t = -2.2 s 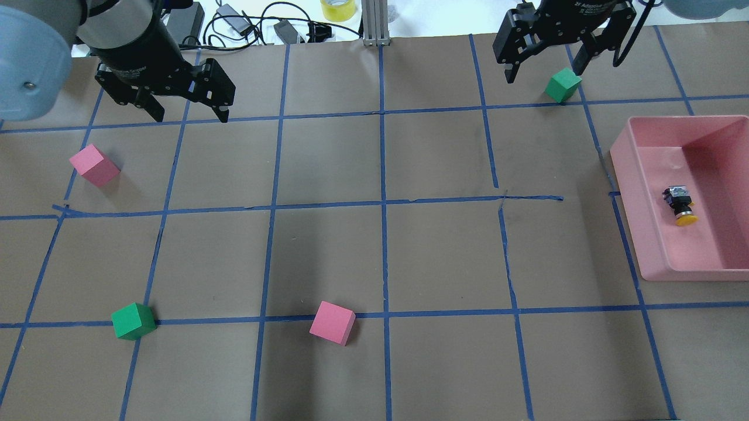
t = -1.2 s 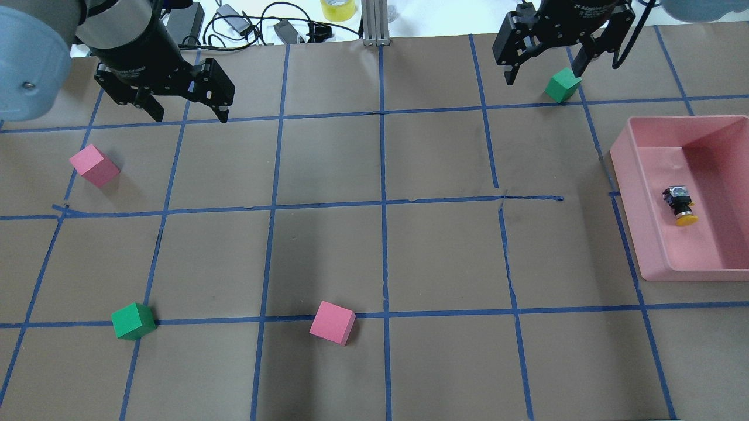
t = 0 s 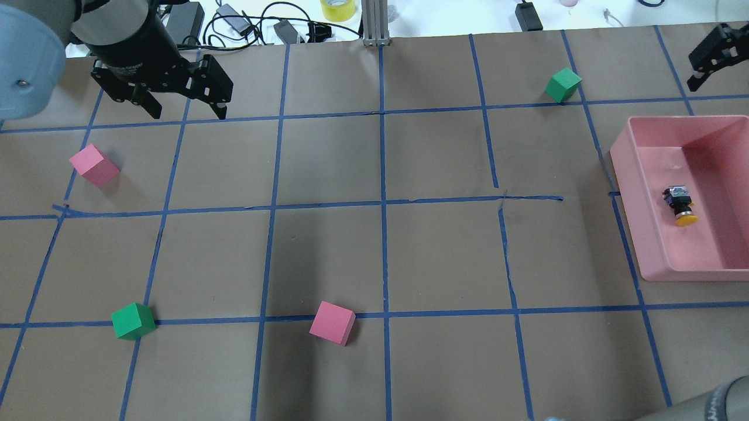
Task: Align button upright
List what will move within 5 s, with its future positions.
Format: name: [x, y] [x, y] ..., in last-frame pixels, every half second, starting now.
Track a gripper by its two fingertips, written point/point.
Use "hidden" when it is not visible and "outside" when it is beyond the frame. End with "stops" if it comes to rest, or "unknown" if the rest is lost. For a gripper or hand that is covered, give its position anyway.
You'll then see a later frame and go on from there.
black push button with yellow cap: [681, 206] [681, 206] [681, 206] [681, 206] [681, 206] [681, 206] [681, 206] [681, 206] [682, 206] [685, 203] [707, 180]
robot's right gripper: [696, 86]/outside [691, 144]/[742, 142] [679, 181]/[727, 183] [674, 189]/[720, 192] [673, 193]/[719, 195] [673, 194]/[717, 197] [667, 194]/[710, 198] [663, 198]/[706, 202] [669, 202]/[698, 205] [676, 203]/[696, 204] [699, 180]/[721, 181]

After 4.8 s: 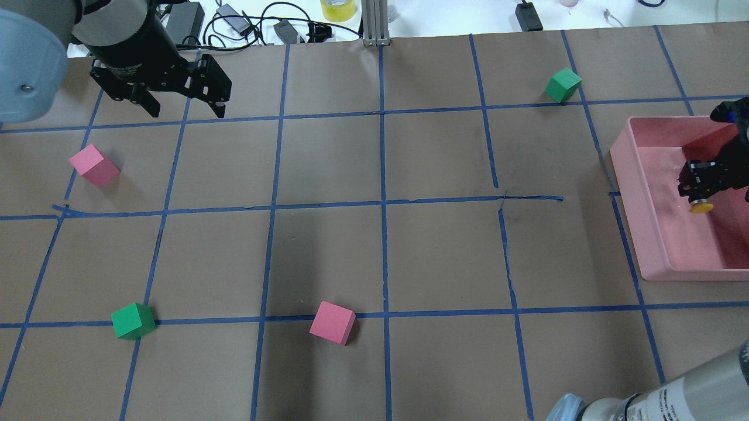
black push button with yellow cap: [696, 193] [728, 155] [655, 124] [498, 126] [410, 158] [379, 180] [372, 197] [375, 205] stops
robot's left gripper: [160, 113]/[220, 112] [160, 113]/[220, 112] [160, 113]/[220, 113] [160, 113]/[220, 113] [160, 113]/[220, 113] [160, 113]/[220, 113] [160, 112]/[220, 112] [160, 112]/[220, 112] [160, 112]/[220, 112] [163, 119]/[223, 119] [185, 145]/[241, 145]
robot's right gripper: [688, 191]/[709, 192] [719, 153]/[743, 154] [649, 109]/[674, 108] [490, 121]/[512, 120] [399, 154]/[420, 156] [372, 175]/[391, 177] [364, 194]/[383, 196] [368, 202]/[388, 204] [360, 186]/[396, 190] [421, 149]/[470, 151] [518, 130]/[577, 122]

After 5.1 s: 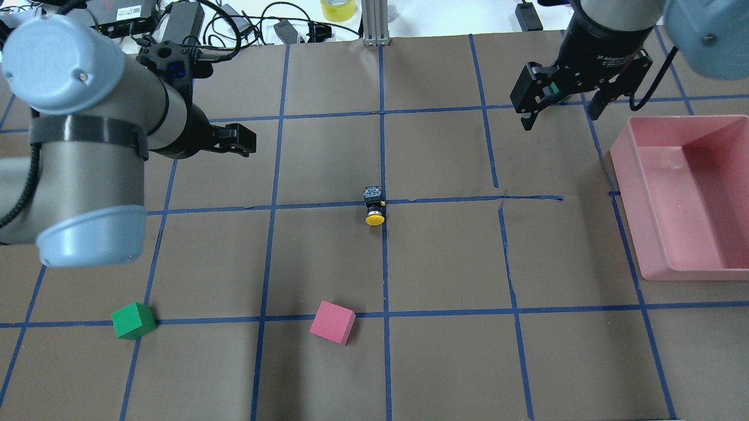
robot's left gripper: [190, 150]/[245, 150] [239, 178]/[289, 181] [285, 191]/[330, 193] [319, 207]/[362, 205] [348, 210]/[389, 207] [350, 211]/[390, 209] [358, 211]/[386, 210] [367, 205]/[382, 205] [363, 184]/[378, 183] [347, 175]/[363, 173] [369, 191]/[382, 182]
robot's right gripper: [526, 126]/[587, 117] [525, 131]/[590, 121] [509, 135]/[573, 125] [505, 129]/[567, 119] stops

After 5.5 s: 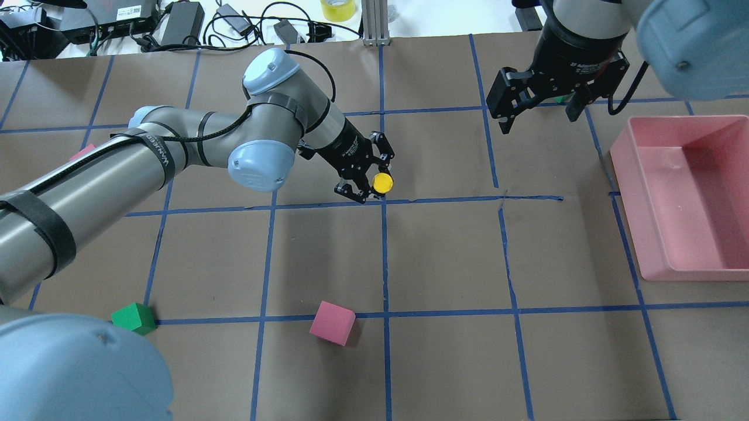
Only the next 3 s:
robot's left gripper: [382, 195]/[391, 182] [389, 203]/[396, 190] [381, 205]/[392, 184] [352, 185]/[377, 150] [285, 167]/[330, 149] [222, 140]/[277, 135] [234, 124]/[292, 120]

